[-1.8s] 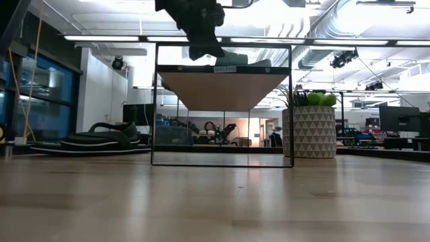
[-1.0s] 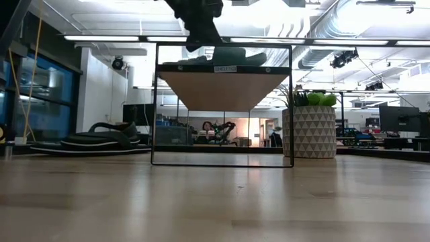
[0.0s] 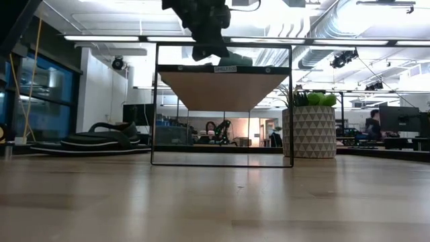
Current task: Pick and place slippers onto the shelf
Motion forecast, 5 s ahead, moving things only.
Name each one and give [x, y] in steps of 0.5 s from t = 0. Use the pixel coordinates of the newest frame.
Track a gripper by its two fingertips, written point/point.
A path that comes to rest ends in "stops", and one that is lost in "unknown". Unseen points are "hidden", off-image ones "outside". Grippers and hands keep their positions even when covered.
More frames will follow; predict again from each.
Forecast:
robot's left gripper: [228, 59]/[228, 58] [230, 50]/[230, 50] [226, 51]/[226, 51] [228, 50]/[228, 49] [223, 57]/[227, 48] [208, 47]/[211, 41] [180, 31]/[182, 25] [150, 2]/outside outside [110, 38]/[117, 34] [101, 68]/[108, 68]

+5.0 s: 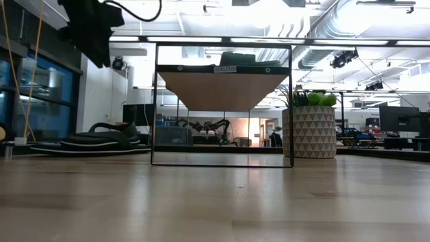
pair of black flip-flops: [96, 142] [96, 142] [96, 142] [96, 142] [96, 142] [95, 141] [96, 142] [96, 141] [93, 141] [87, 128] [83, 104]
robot's left gripper: [101, 68]/[108, 68] [101, 87]/[105, 86] [110, 104]/[113, 104] [106, 114]/[112, 115] [107, 117]/[112, 118] [104, 125]/[108, 126] [103, 131]/[107, 133] [104, 131]/[106, 132] [101, 129]/[101, 129] [101, 113]/[101, 114] [100, 90]/[100, 90]

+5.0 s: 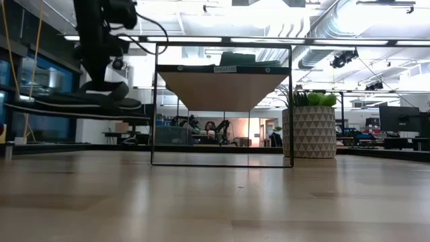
pair of black flip-flops: [83, 104] [101, 56] [124, 22] [161, 26] [190, 24] [214, 36] [220, 40] [225, 42] [226, 46] [227, 49] [226, 51]
robot's left gripper: [100, 90]/[100, 90] [117, 44]/[117, 44] [139, 12]/[139, 12] [174, 13]/[174, 13] outside [225, 13]/[225, 13] [233, 24]/[233, 24] [236, 23]/[236, 23] [236, 30]/[236, 30] stops

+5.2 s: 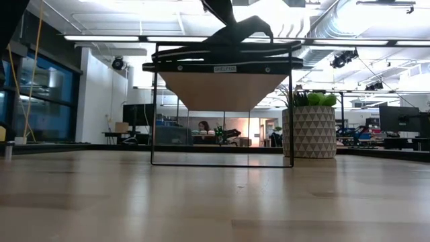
robot's left gripper: [235, 31]/[236, 30] [227, 34]/[225, 33] [217, 7]/[216, 4] outside outside outside [137, 17]/[137, 17] [124, 45]/[124, 45] [115, 71]/[115, 71] [100, 103]/[100, 103] [90, 104]/[90, 104]
robot's right gripper: outside outside outside outside outside outside outside [316, 17]/[316, 17] [318, 35]/[318, 35] [325, 97]/[325, 97] [335, 116]/[335, 116]

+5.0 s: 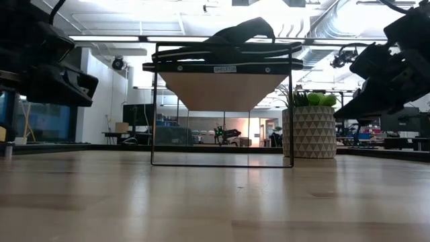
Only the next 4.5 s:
robot's left gripper: [91, 104]/[91, 104] [83, 105]/[83, 105] [81, 113]/[81, 113] stops
robot's right gripper: [334, 115]/[334, 115] [337, 110]/[337, 110] [333, 64]/[333, 64] [338, 65]/[338, 65] stops

